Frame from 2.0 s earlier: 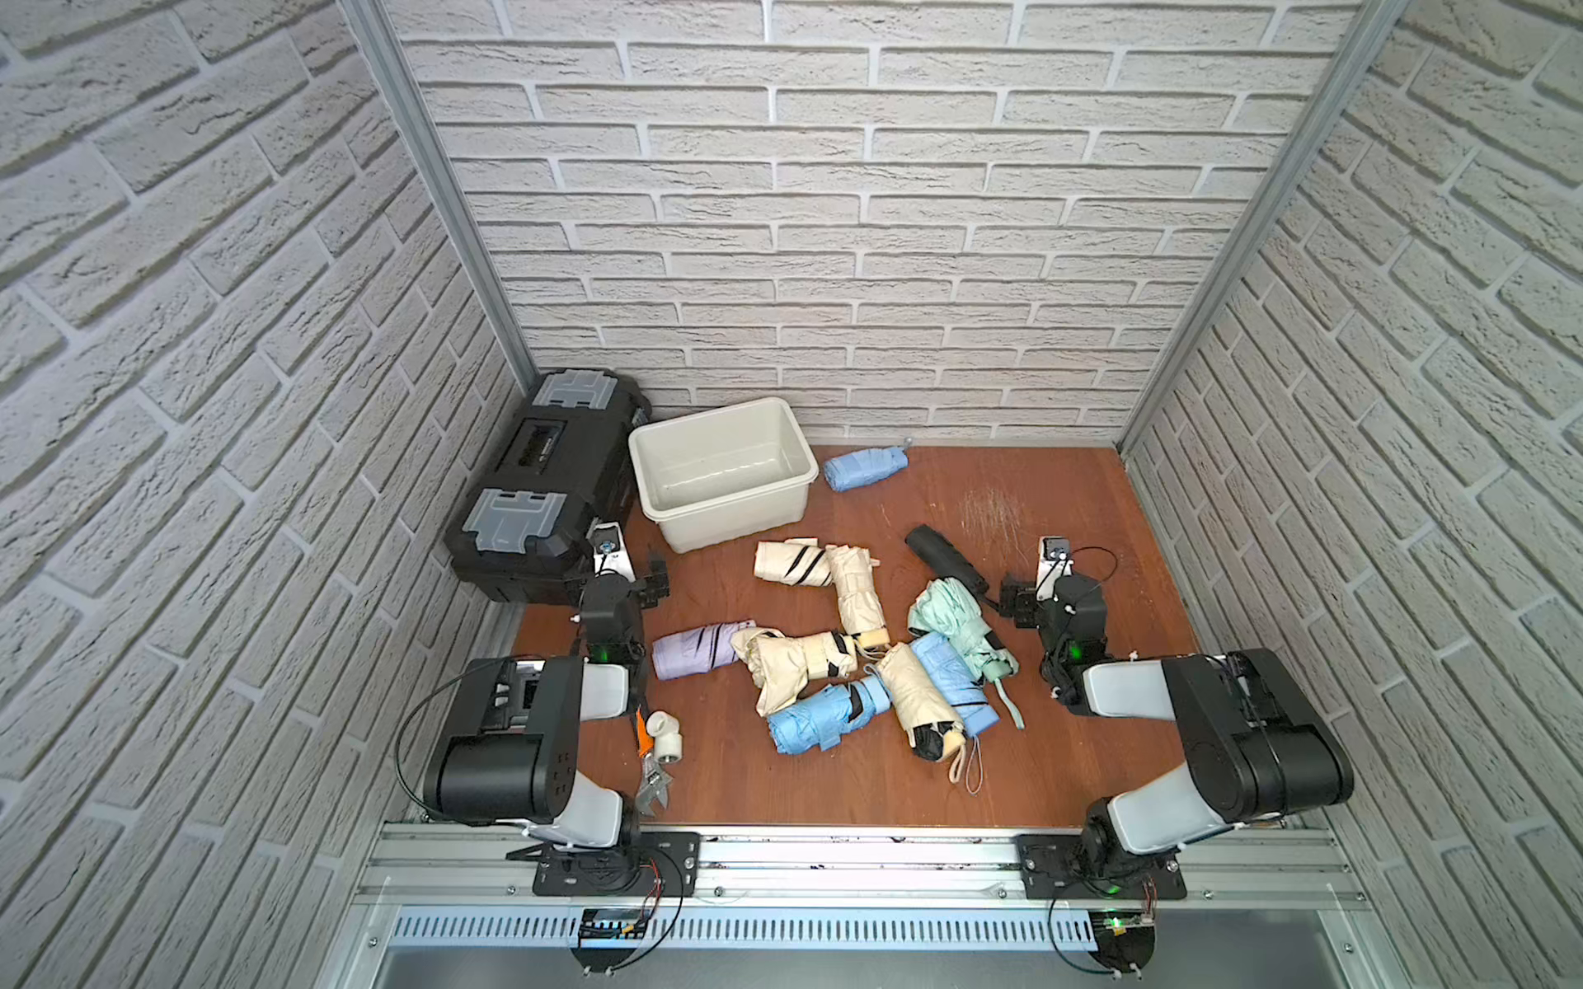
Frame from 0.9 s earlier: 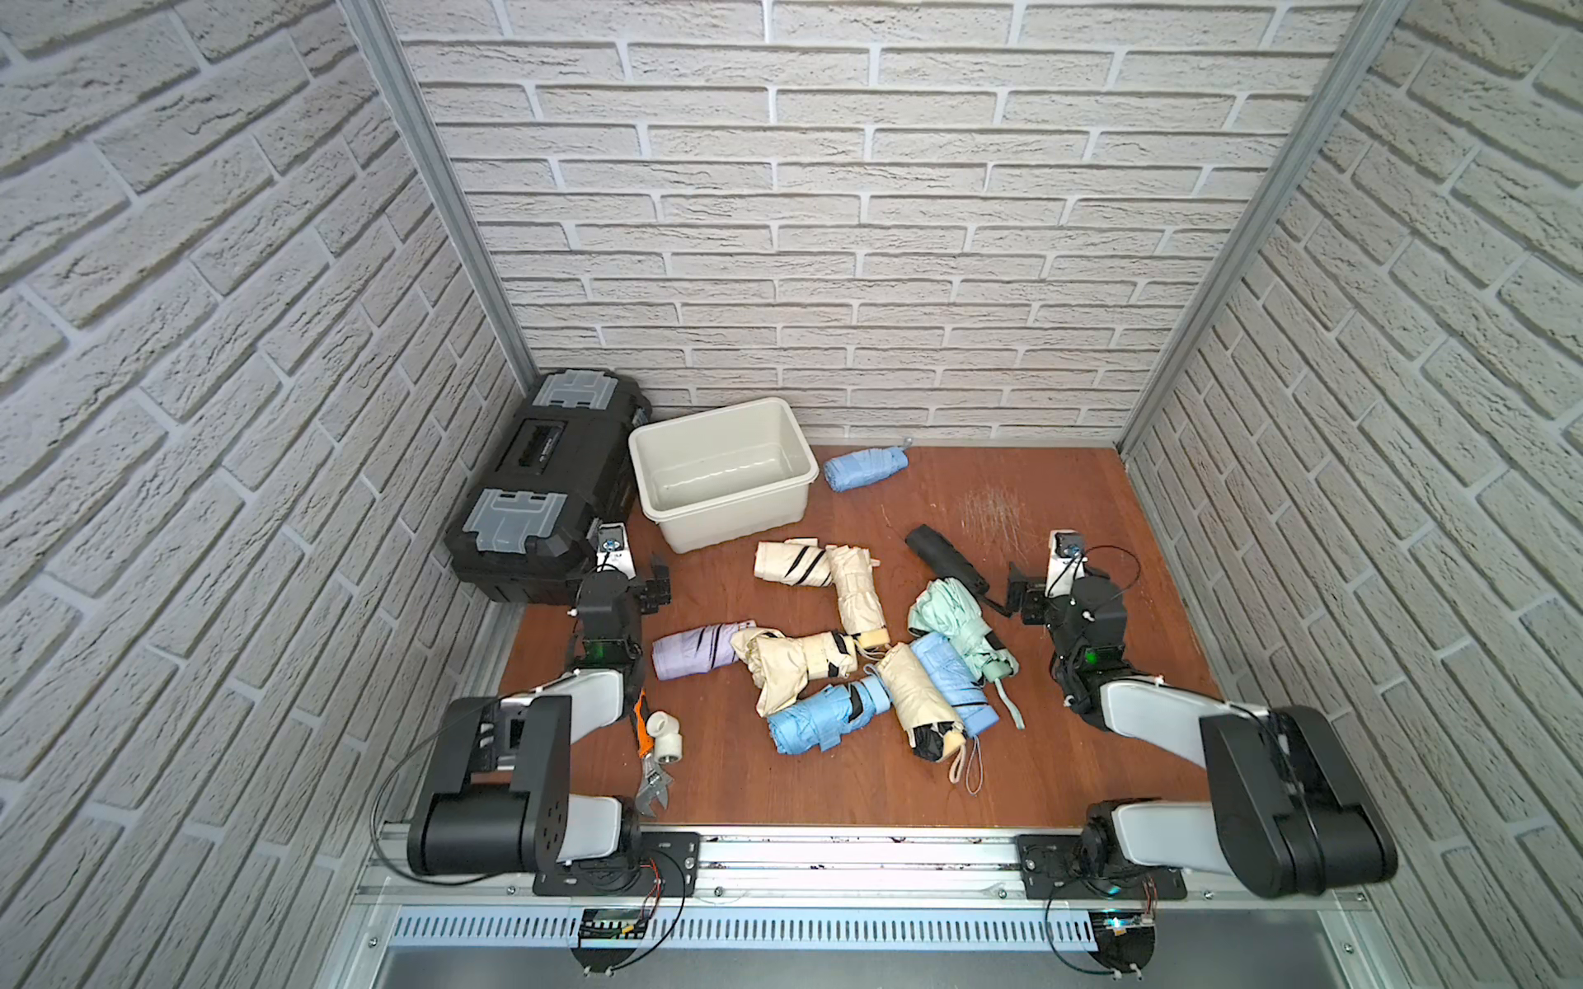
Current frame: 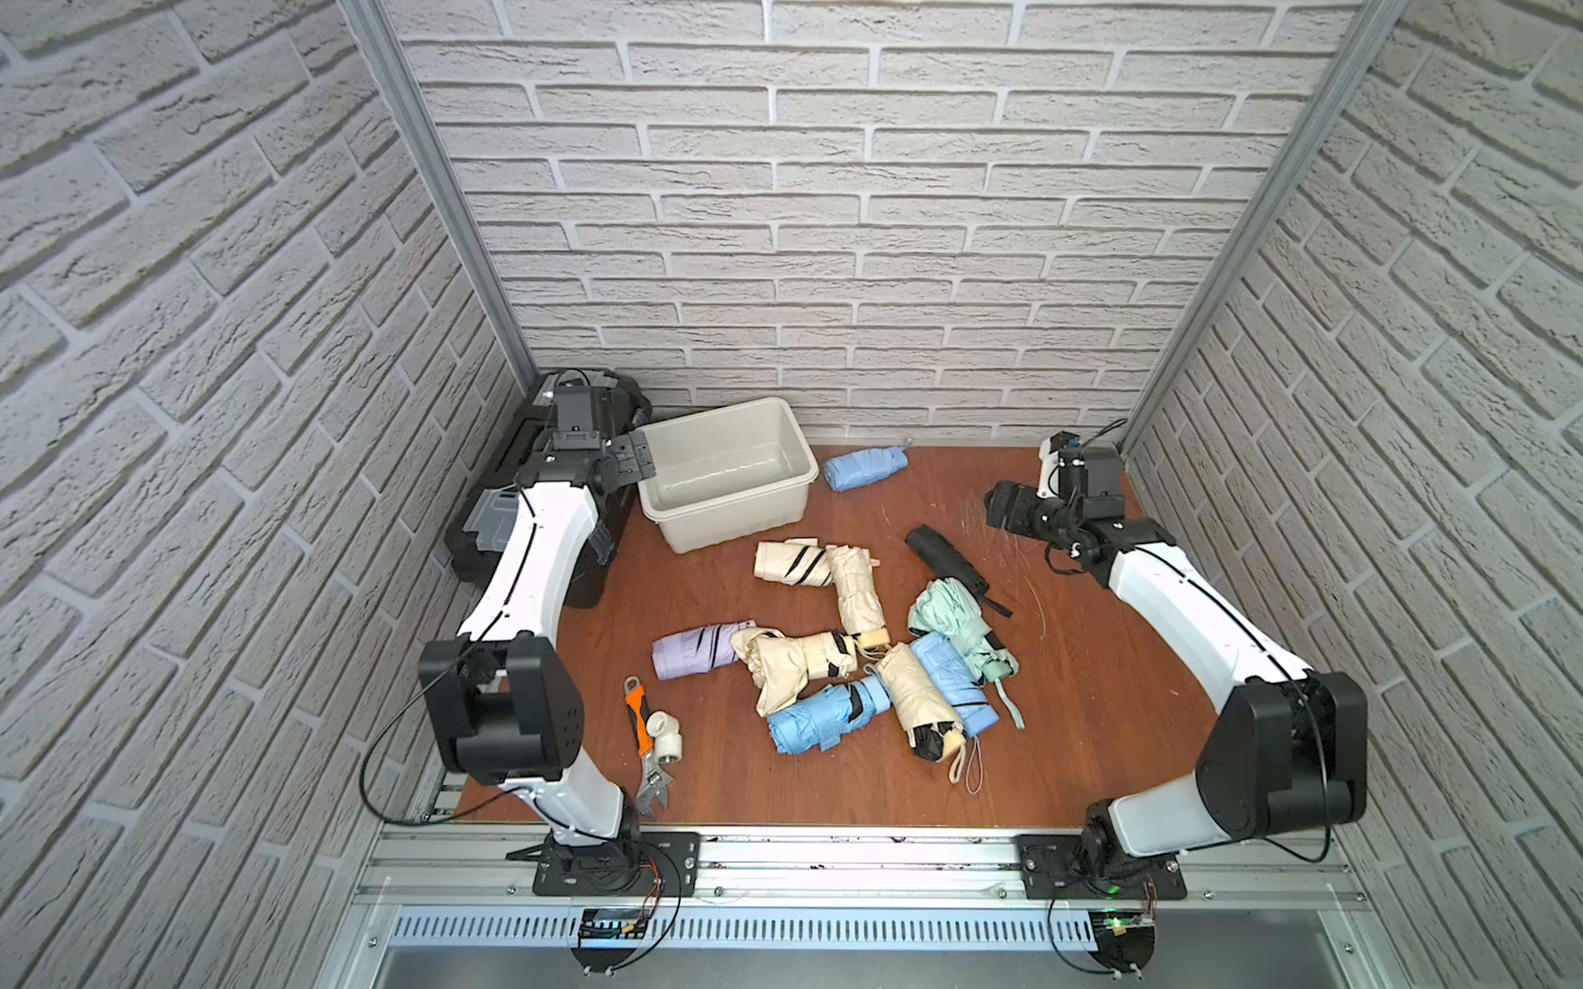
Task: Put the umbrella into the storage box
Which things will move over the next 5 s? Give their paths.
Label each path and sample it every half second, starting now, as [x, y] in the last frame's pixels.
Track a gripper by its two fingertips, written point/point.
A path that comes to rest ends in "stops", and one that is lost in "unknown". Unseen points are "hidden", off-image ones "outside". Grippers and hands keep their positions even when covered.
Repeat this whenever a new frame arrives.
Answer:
off-white plastic storage box: [722, 472] [722, 472] [722, 472] [722, 472] [722, 472] [722, 472] [722, 472] [722, 472] [726, 469] [745, 477] [784, 497]
small pale blue umbrella: [866, 467] [866, 467] [866, 467] [866, 467] [865, 467] [863, 466] [875, 474] [893, 486] [901, 472] [901, 478] [893, 507]
robot's left gripper: [570, 471]/[633, 454] [595, 490]/[648, 478] [602, 492]/[650, 481] [602, 492]/[651, 481] [602, 493]/[651, 481] [598, 495]/[648, 484] [591, 501]/[649, 483] [604, 498]/[648, 482] [630, 497]/[654, 487] [657, 490]/[666, 487] [699, 511]/[708, 510]
robot's right gripper: [986, 498]/[1037, 512] [918, 456]/[956, 487] [869, 453]/[889, 495] [859, 460]/[869, 499] [860, 461]/[864, 490] [859, 467]/[860, 477] [870, 473]/[871, 482] [899, 488]/[901, 496] [911, 473]/[913, 478] [919, 482]/[922, 486] [910, 514]/[914, 517]

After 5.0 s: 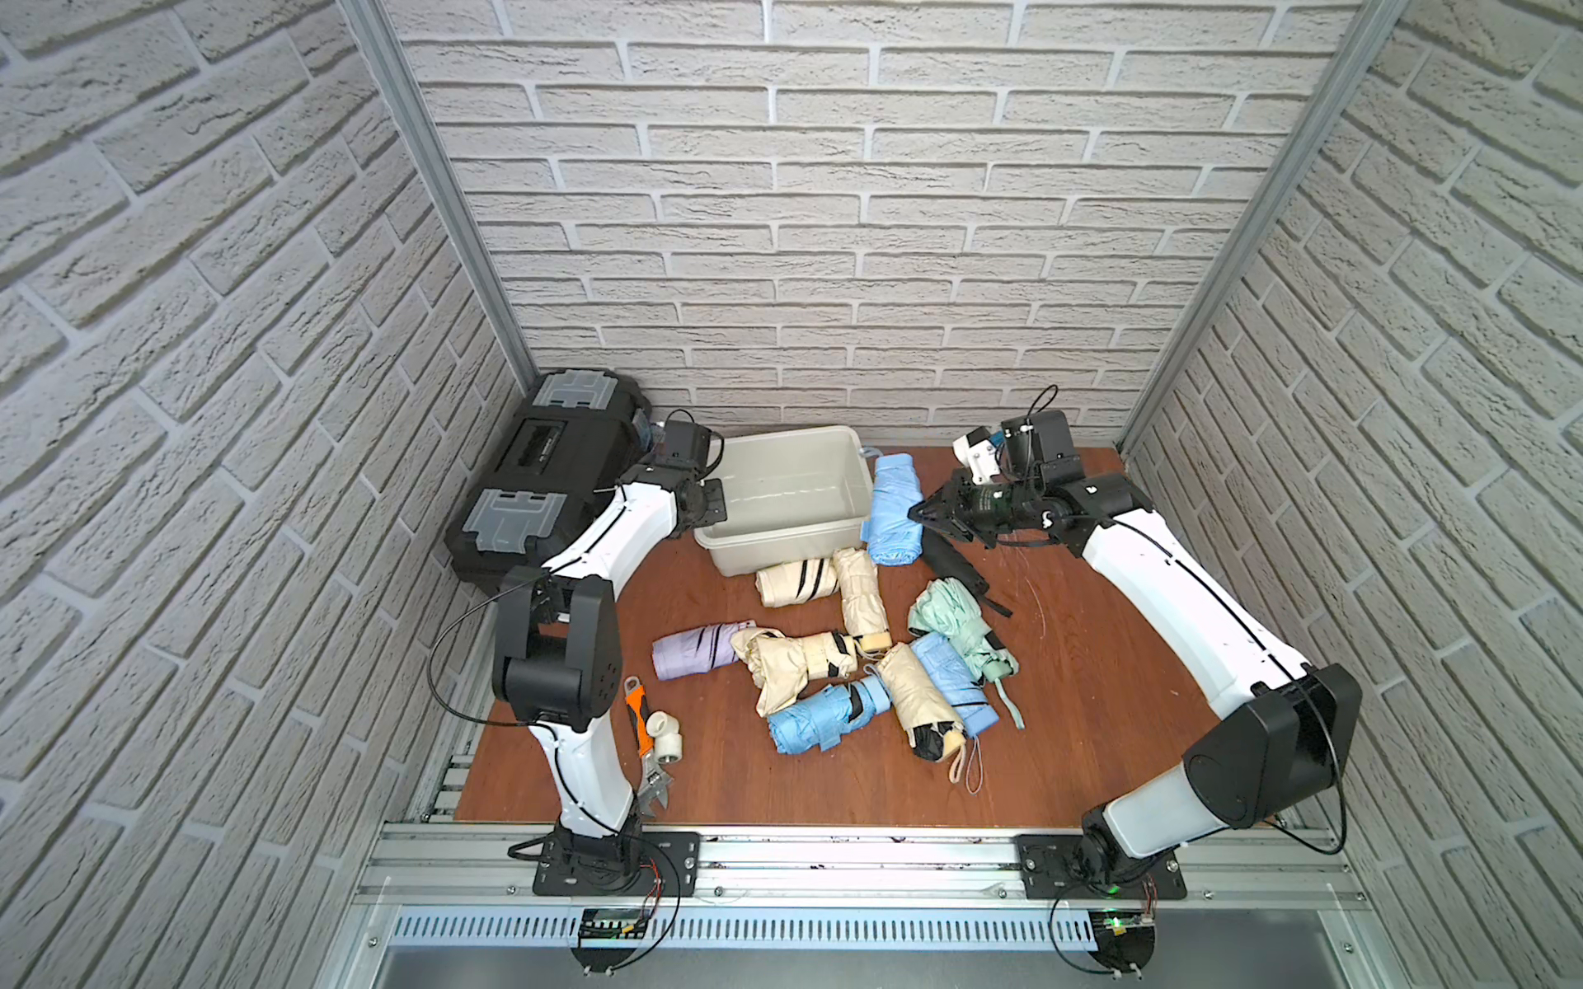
off-white plastic storage box: [784, 497] [823, 516] [839, 522] stops
small pale blue umbrella: [893, 507] [850, 501] [814, 510] [795, 525] [787, 532] stops
beige umbrella with black stripes: [796, 581] [812, 605] stops
slim beige folded umbrella: [861, 598] [882, 630] stops
beige umbrella with black end: [920, 705] [938, 736] stops
robot's left gripper: [699, 511]/[708, 510] [740, 523]/[749, 522] [750, 527]/[759, 526] [752, 528]/[761, 527] [751, 528]/[762, 527] [733, 509]/[769, 504] [674, 550]/[713, 526] [621, 547]/[682, 538] [652, 567]/[704, 601] [682, 601]/[713, 649] [685, 623]/[707, 673]
robot's right gripper: [910, 514]/[913, 517] [866, 504]/[870, 507] [827, 513]/[831, 515] [806, 531]/[810, 533] [793, 543]/[797, 544] [790, 538]/[815, 544] [812, 483]/[844, 485] [848, 514]/[882, 511] [884, 529]/[923, 519] stops

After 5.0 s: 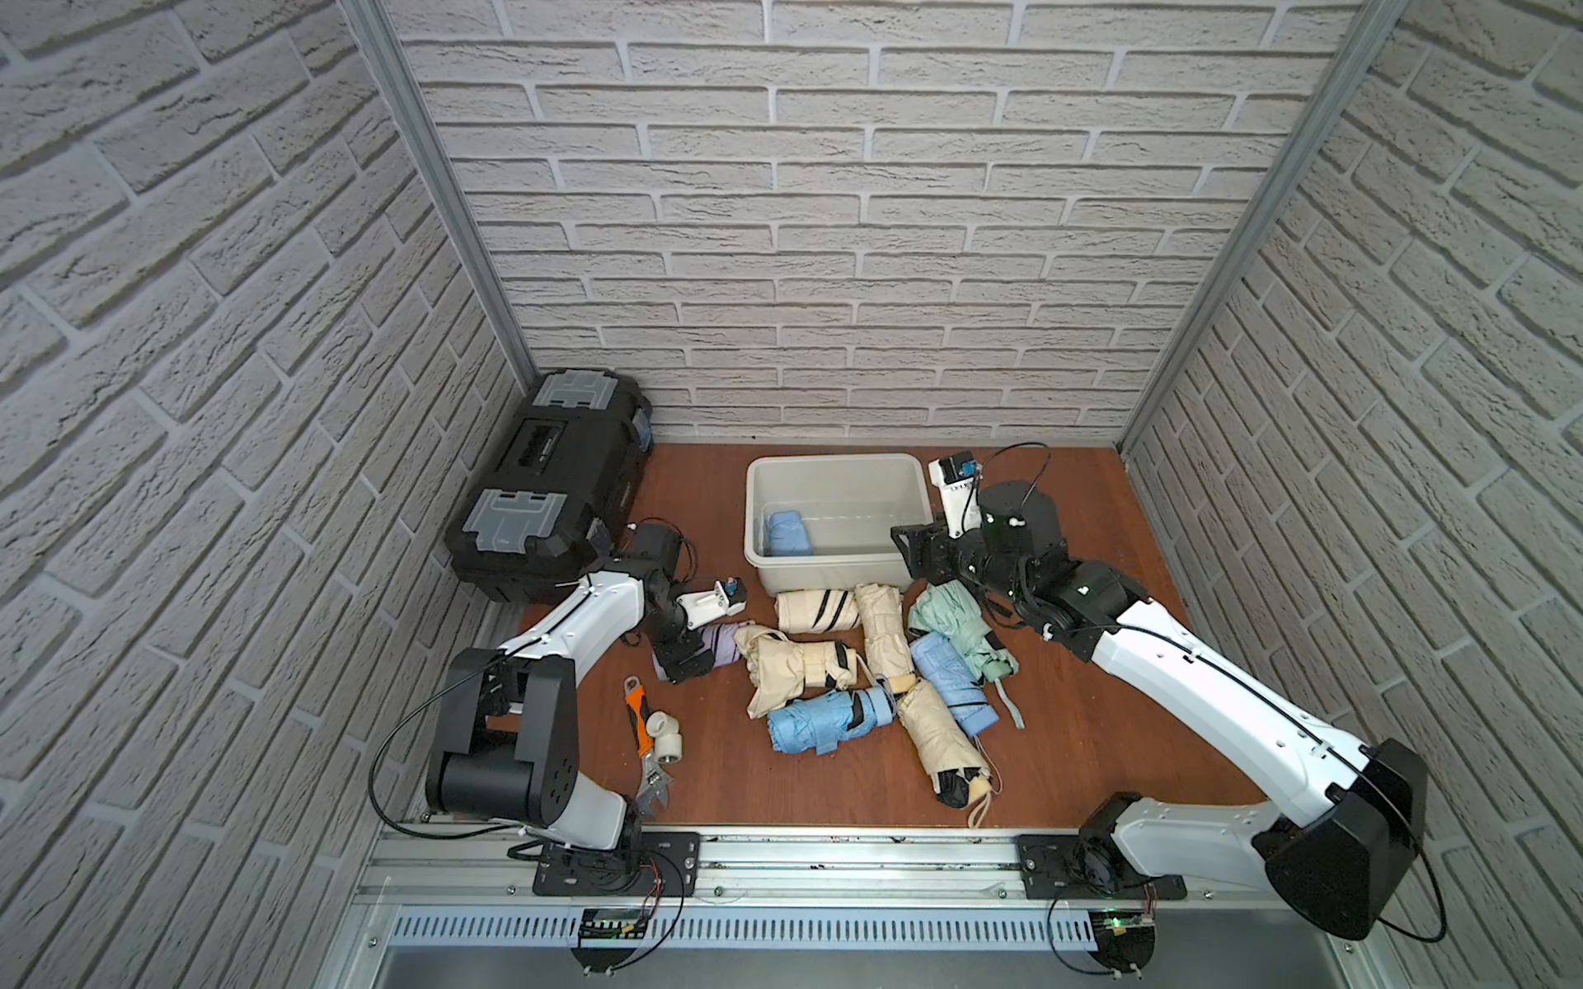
lavender folded umbrella: [700, 650] [700, 650] [700, 650] [688, 635] [686, 558] [700, 507] [736, 494] [772, 482] [790, 481] [832, 487] [875, 501]
robot's left gripper: [686, 621]/[708, 672] [686, 634]/[702, 680] [683, 643]/[693, 673] [655, 632]/[669, 660] [625, 584]/[652, 606] [710, 518]/[740, 535] [760, 501]/[790, 516] [771, 503]/[800, 517] [759, 499]/[807, 521] [744, 489]/[804, 512] [700, 534]/[753, 513]
robot's right gripper: [892, 532]/[936, 518] [894, 538]/[937, 524] [894, 537]/[938, 524] [893, 535]/[936, 522] [888, 536]/[928, 524] [820, 526]/[857, 519] [777, 505]/[816, 503] [757, 482]/[790, 484] [761, 477]/[774, 479] [825, 478]/[838, 483] [859, 468]/[873, 472]

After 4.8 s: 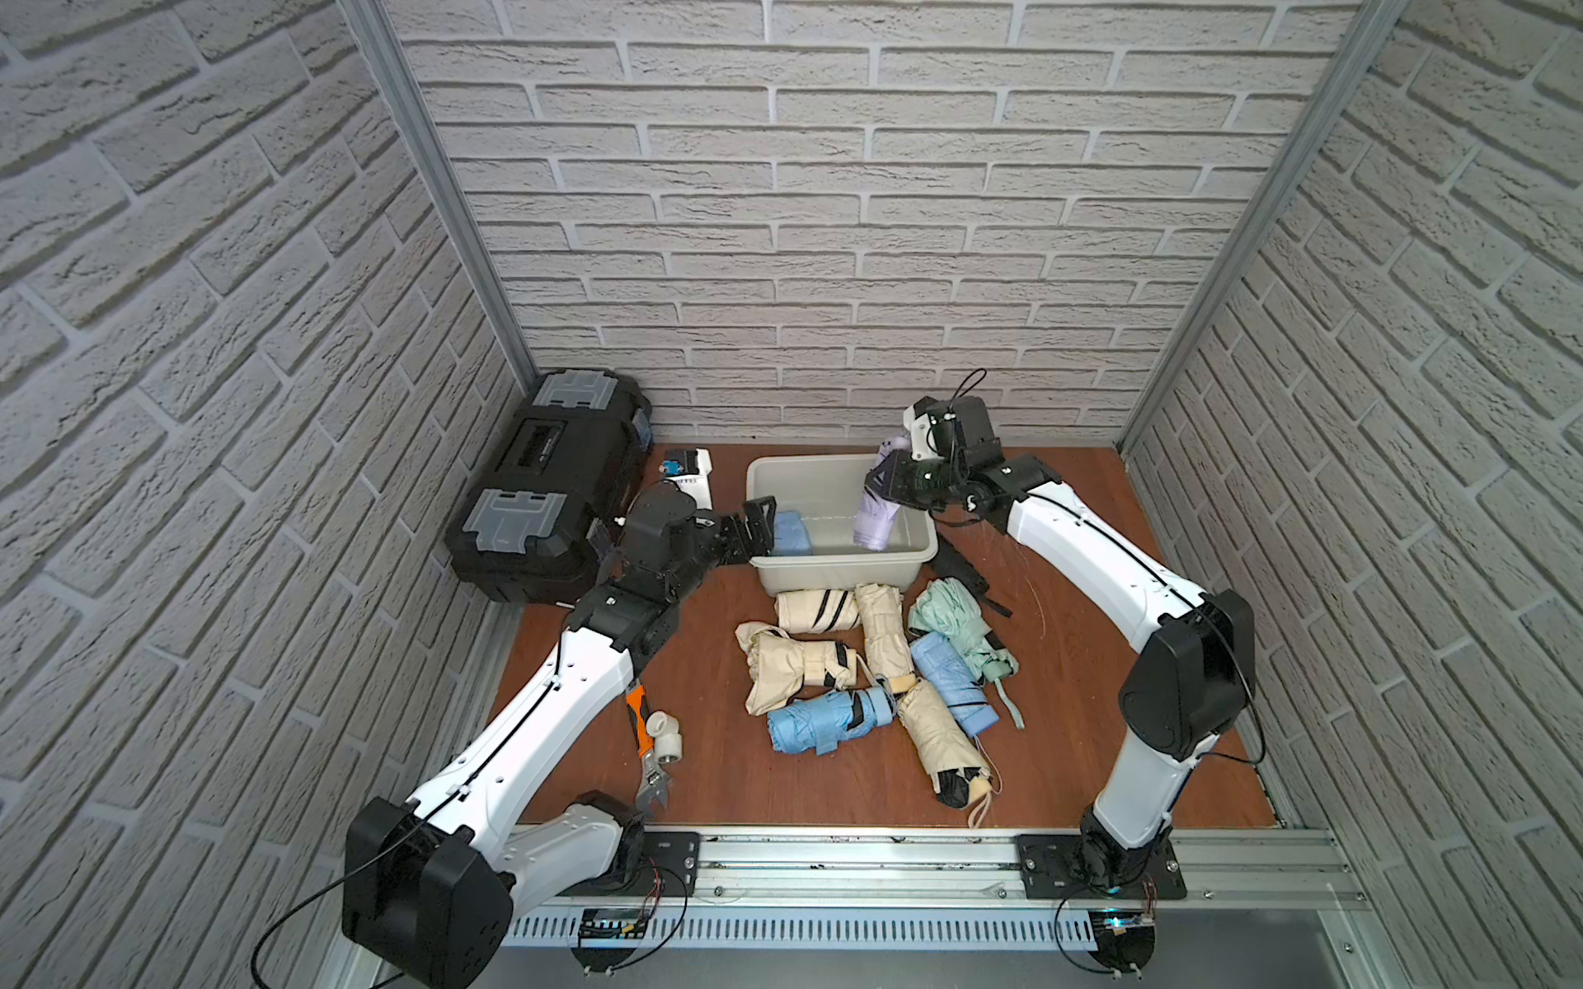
lavender folded umbrella: [881, 494] [866, 511] [844, 526] stops
robot's left gripper: [713, 508]/[772, 501] [709, 546]/[751, 526] [727, 549]/[759, 533] [729, 547]/[762, 532] [715, 533]/[761, 519] [759, 553]/[803, 578] [801, 623]/[820, 674] [804, 635]/[814, 694] [803, 644]/[808, 694] [802, 651]/[806, 683] [788, 635]/[799, 666]
robot's right gripper: [867, 480]/[880, 484] [846, 493]/[860, 496] [821, 517]/[835, 519] [804, 532]/[824, 534] [799, 522]/[843, 524] [843, 513]/[892, 510] [897, 550]/[950, 546] [923, 555]/[979, 556] stops

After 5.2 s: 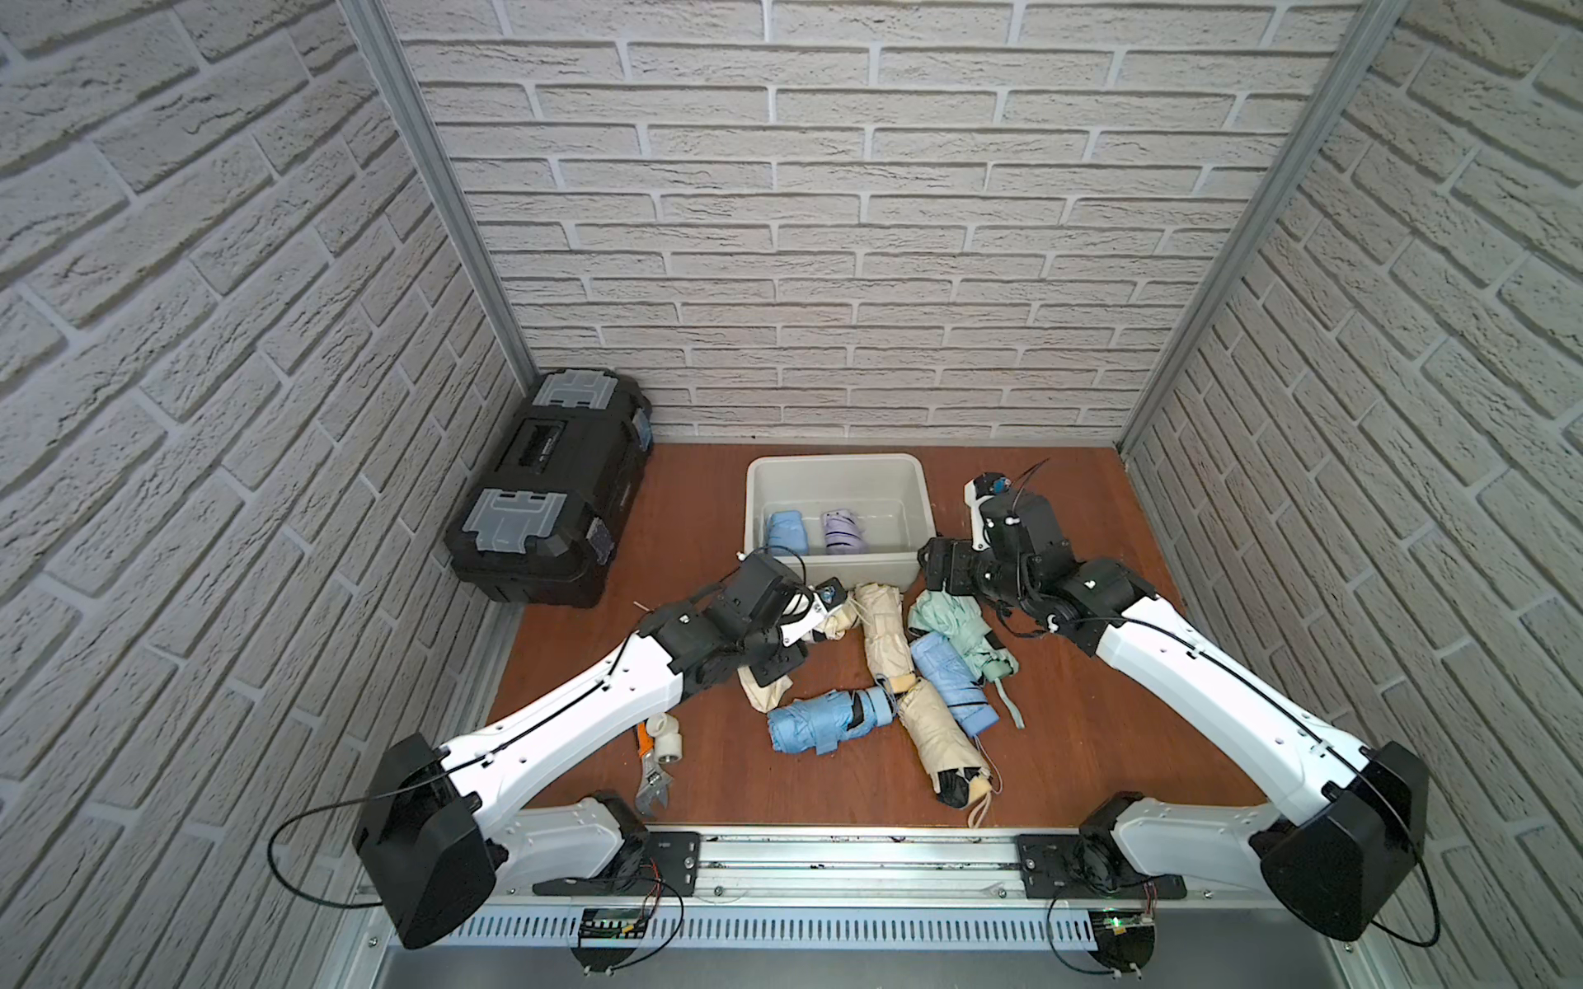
crumpled beige umbrella: [789, 650] [791, 529] [839, 494] [874, 518] [885, 530] stops
robot's left gripper: [784, 619]/[800, 647] [778, 514]/[806, 518] [829, 482]/[853, 474] [860, 505]/[882, 498] [862, 533]/[903, 525] [840, 491]/[891, 481] [719, 519]/[771, 499] [687, 593]/[742, 584] [781, 650]/[830, 693] [820, 672]/[851, 729] [828, 683]/[857, 742]
robot's right gripper: [919, 556]/[974, 557] [912, 546]/[967, 547] [941, 511]/[997, 518] [953, 511]/[1010, 518] [955, 515]/[1012, 522] [909, 540]/[962, 522] [834, 701]/[842, 634] [839, 741]/[850, 678] [889, 695]/[938, 669] [936, 677]/[991, 669] [942, 676]/[997, 670]

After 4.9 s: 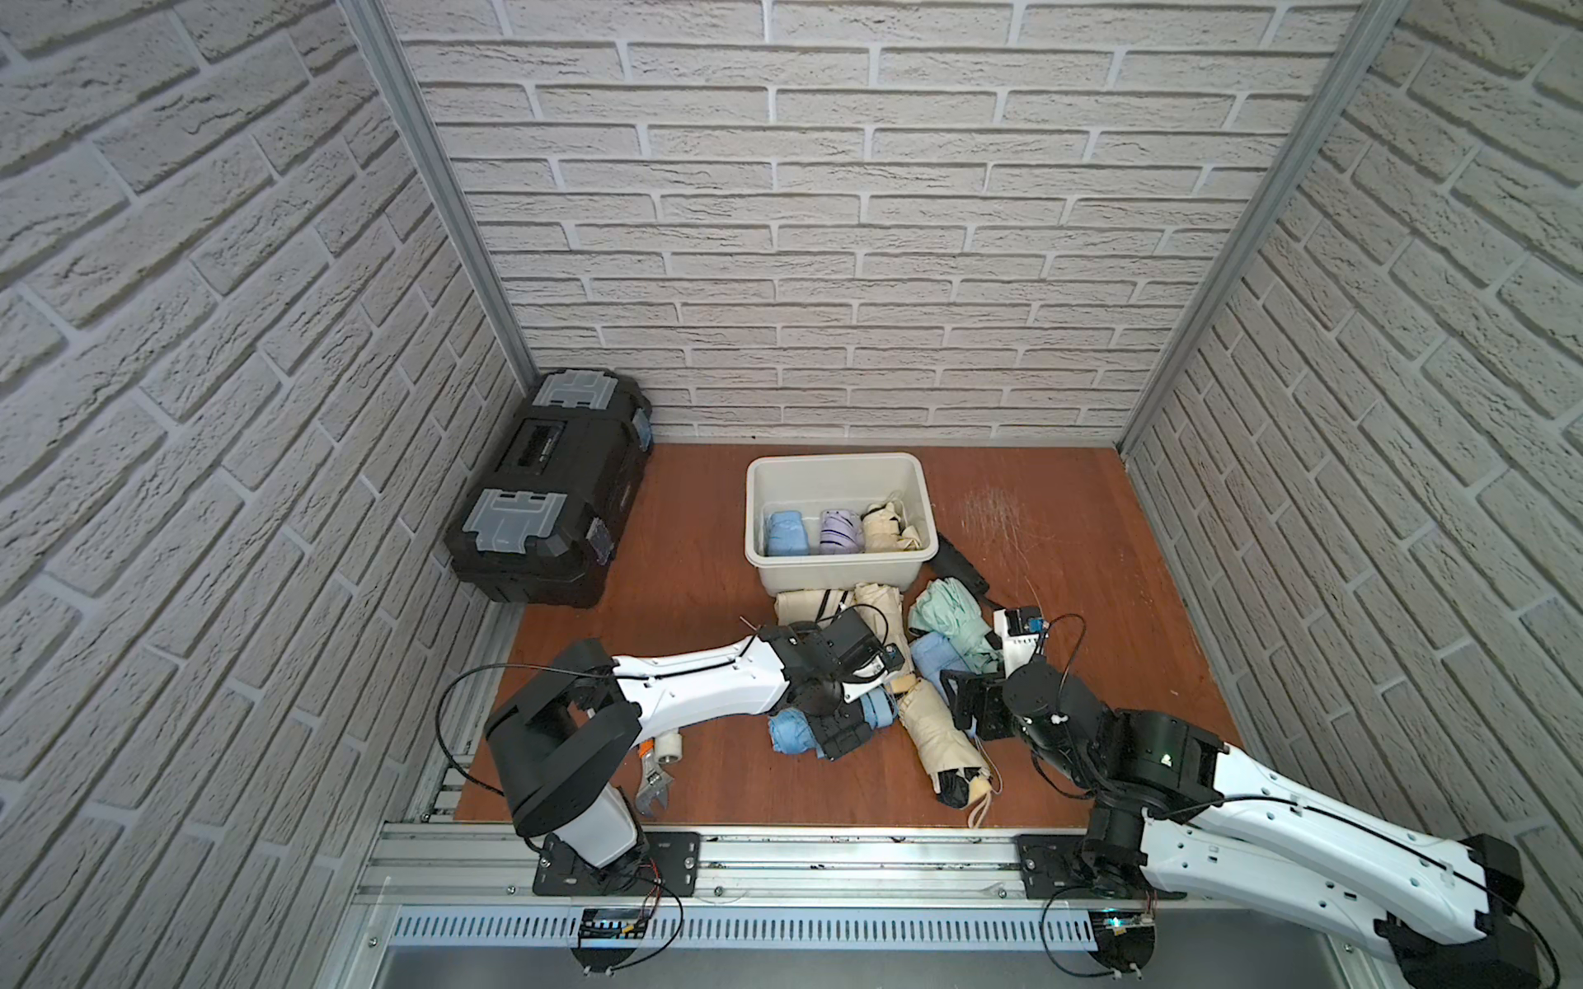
sky blue umbrella with strap: [829, 719] [829, 719] [829, 719] [815, 689] [798, 576] [790, 501] [794, 513] [789, 522] stops
robot's left gripper: [828, 684]/[857, 742] [825, 687]/[849, 748] [826, 701]/[839, 738] [813, 667]/[833, 696] [754, 516]/[789, 524] [790, 489]/[821, 488] [785, 500]/[813, 500] [768, 513]/[798, 514] [760, 516]/[805, 519] [760, 496]/[815, 497] [742, 525]/[798, 515]
robot's right gripper: [941, 676]/[996, 670] [943, 675]/[998, 670] [942, 674]/[998, 669] [929, 666]/[985, 659] [891, 616]/[946, 610] [900, 543]/[952, 546] [911, 505]/[958, 512] [905, 502]/[950, 508] [915, 516]/[962, 521] [906, 618]/[955, 605] [875, 658]/[922, 644]

